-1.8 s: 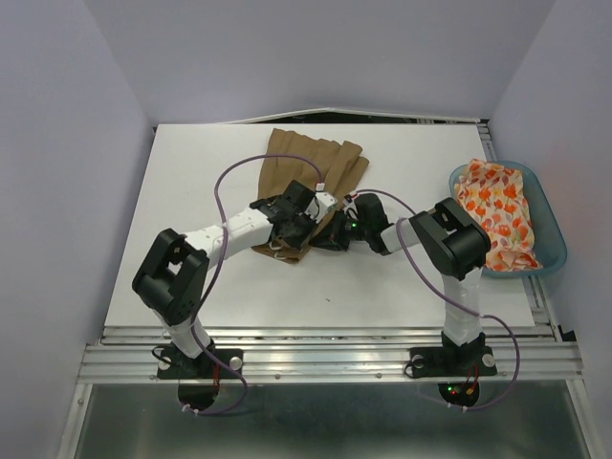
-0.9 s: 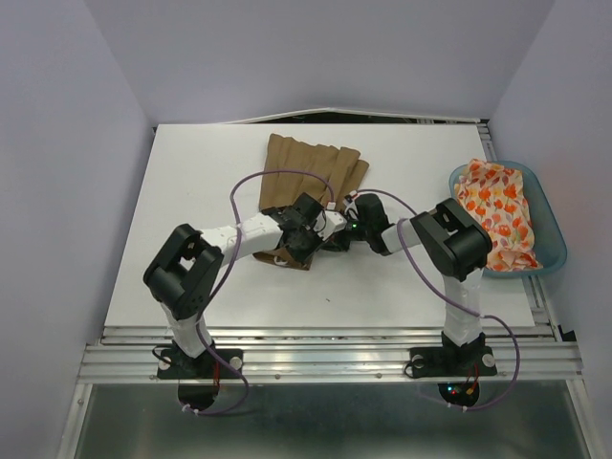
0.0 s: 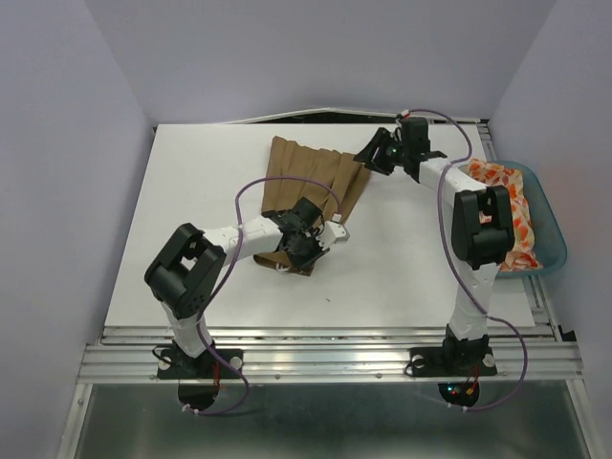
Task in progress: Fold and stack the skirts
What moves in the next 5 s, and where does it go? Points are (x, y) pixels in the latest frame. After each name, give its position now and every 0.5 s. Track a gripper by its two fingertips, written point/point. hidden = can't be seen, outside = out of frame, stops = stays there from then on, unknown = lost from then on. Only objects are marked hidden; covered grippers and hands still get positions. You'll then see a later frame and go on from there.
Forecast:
robot's left gripper: (309, 270)/(309, 270) (309, 270)/(309, 270) (309, 270)/(309, 270) (309, 270)/(309, 270) (309, 271)/(309, 271) (312, 272)/(319, 285) (307, 216)/(321, 246) (275, 246)/(279, 276) (274, 245)/(276, 275) (278, 247)/(278, 275) (282, 258)/(280, 265)
robot's right gripper: (354, 159)/(364, 166) (349, 167)/(358, 175) (349, 159)/(349, 159) (366, 145)/(366, 145) (371, 177)/(371, 177) (365, 162)/(371, 166) (356, 134)/(374, 138) (283, 220)/(292, 217) (290, 240)/(296, 239) (294, 245)/(297, 244) (295, 252)/(296, 252)

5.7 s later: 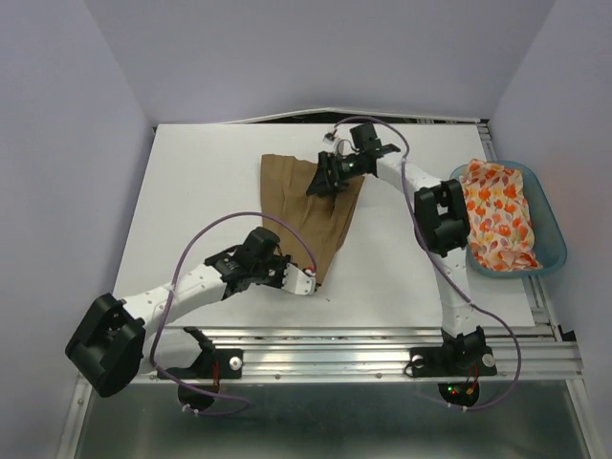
brown pleated skirt: (308, 213) (319, 236) (323, 243) (316, 259) (311, 257) (309, 255) (312, 259) (314, 254) (314, 250) stops
robot's left gripper: (283, 268)/(283, 268) (294, 288)/(294, 288) (306, 287)/(306, 287) (311, 256)/(311, 256) (299, 233)/(299, 233) (299, 229)/(299, 229) (301, 235)/(301, 235) (303, 225)/(303, 225) (305, 219)/(305, 219) (299, 201)/(307, 217) (285, 165)/(306, 186)
robot's right gripper: (306, 195)/(317, 196) (314, 172)/(328, 168) (313, 204)/(320, 201) (306, 236)/(308, 234) (305, 239)/(308, 237) (303, 238)/(305, 236) (302, 208)/(309, 206) (309, 220)/(309, 220) (305, 228)/(305, 228) (306, 224)/(306, 224) (334, 178)/(342, 177)

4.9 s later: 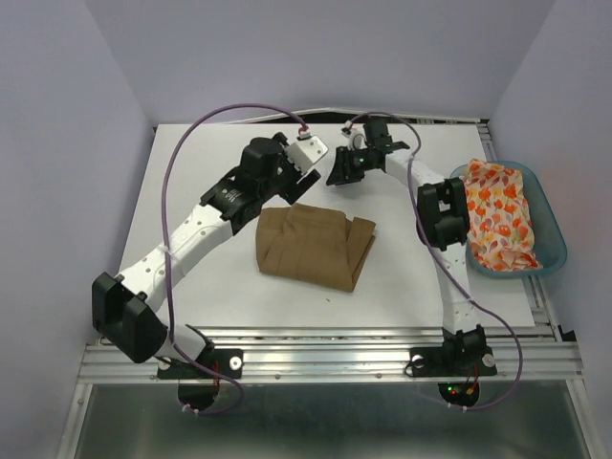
brown pleated skirt: (314, 246) (314, 246) (311, 228) (255, 192) (239, 171) (238, 164) stops
orange floral skirt: (498, 215) (498, 215) (498, 215) (498, 215) (498, 215) (498, 215) (498, 215) (498, 215) (497, 215) (495, 213) (507, 183)
robot's left gripper: (283, 159)/(303, 181) (302, 234)/(326, 246) (303, 237)/(330, 244) (239, 190)/(265, 193) (232, 170)/(256, 178) (228, 151)/(251, 162) (201, 70)/(239, 88) (242, 206)/(267, 223) (248, 196)/(272, 214) stops
robot's right gripper: (327, 183)/(334, 183) (361, 167)/(377, 165) (379, 177)/(402, 177) (386, 177)/(408, 177) (385, 177)/(407, 178) (387, 173)/(409, 174) (420, 146)/(450, 140) (445, 201)/(477, 200) (481, 222)/(504, 225) (495, 220)/(496, 220) (524, 170)/(524, 170)

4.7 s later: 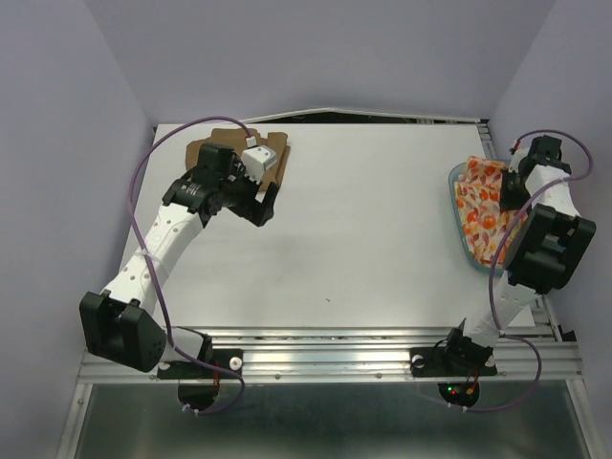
orange floral skirt: (494, 211) (515, 164) (418, 179) (320, 255) (308, 266) (306, 268) (310, 267) (317, 267) (324, 273) stops
robot's left gripper: (249, 197)/(273, 214) (237, 191)/(263, 206) (224, 180)/(250, 192) (224, 197)/(246, 206) (220, 220)/(241, 227) (225, 247)/(237, 251) (236, 236)/(236, 236) (318, 239)/(318, 239) (345, 273)/(345, 274) (329, 201)/(336, 214) (231, 228)/(246, 235)
robot's right gripper: (504, 209)/(504, 209) (531, 136)/(531, 136) (424, 136)/(424, 136) (358, 231)/(358, 231) (351, 213)/(362, 207) (345, 230)/(358, 224) (354, 213)/(370, 206) (386, 187)/(401, 186) (379, 220)/(390, 223) (362, 225)/(372, 224) (339, 257)/(355, 244)

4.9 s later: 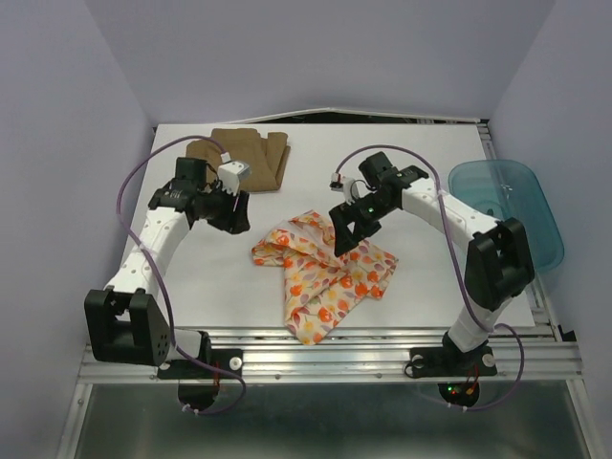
orange floral skirt: (324, 273) (324, 273) (324, 273) (323, 269) (341, 262) (346, 260) (350, 257) (352, 251) (354, 237) (349, 225) (325, 207)
robot's left gripper: (237, 220)/(251, 227) (231, 248)/(243, 255) (240, 249)/(250, 256) (242, 228)/(255, 233) (257, 230)/(271, 233) (271, 229)/(284, 229) (287, 221)/(295, 231) (290, 213)/(296, 228) (304, 233)/(305, 247) (300, 221)/(302, 229) (245, 158)/(245, 158)
robot's right gripper: (336, 254)/(352, 243) (337, 283)/(350, 264) (342, 263)/(349, 253) (339, 235)/(339, 235) (338, 209)/(338, 209) (343, 208)/(343, 208) (344, 206)/(344, 206) (345, 202)/(345, 202) (344, 165)/(344, 165) (352, 159)/(352, 159) (372, 151)/(372, 151)

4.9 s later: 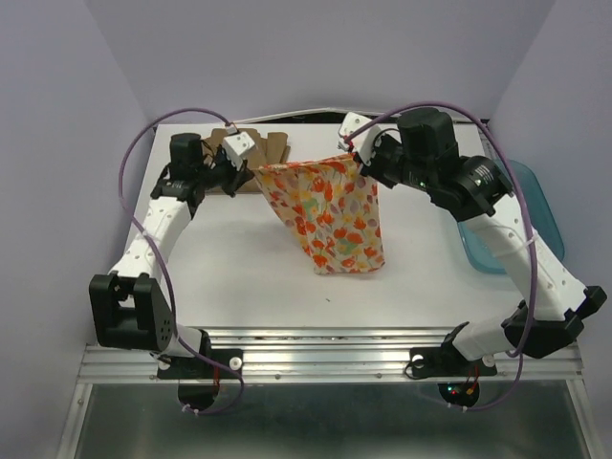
orange floral skirt: (331, 210) (301, 191) (305, 238) (311, 245) (314, 249) (314, 249) (313, 246) (313, 246) (312, 246) (312, 245) (311, 239)
robot's left gripper: (254, 174)/(254, 174) (225, 157)/(225, 157) (247, 270)/(247, 270) (250, 265)/(248, 289) (257, 259)/(256, 284) (269, 277)/(268, 287) (259, 269)/(259, 269) (257, 269)/(257, 269) (257, 260)/(257, 260) (257, 260)/(257, 260) (254, 249)/(254, 249)
robot's right gripper: (368, 155)/(368, 155) (390, 171)/(390, 171) (385, 245)/(385, 245) (389, 274)/(389, 274) (390, 277)/(390, 277) (390, 277)/(390, 277) (394, 284)/(398, 262) (388, 288)/(390, 258) (393, 305)/(389, 274) (376, 288)/(375, 270) (375, 273)/(375, 273)

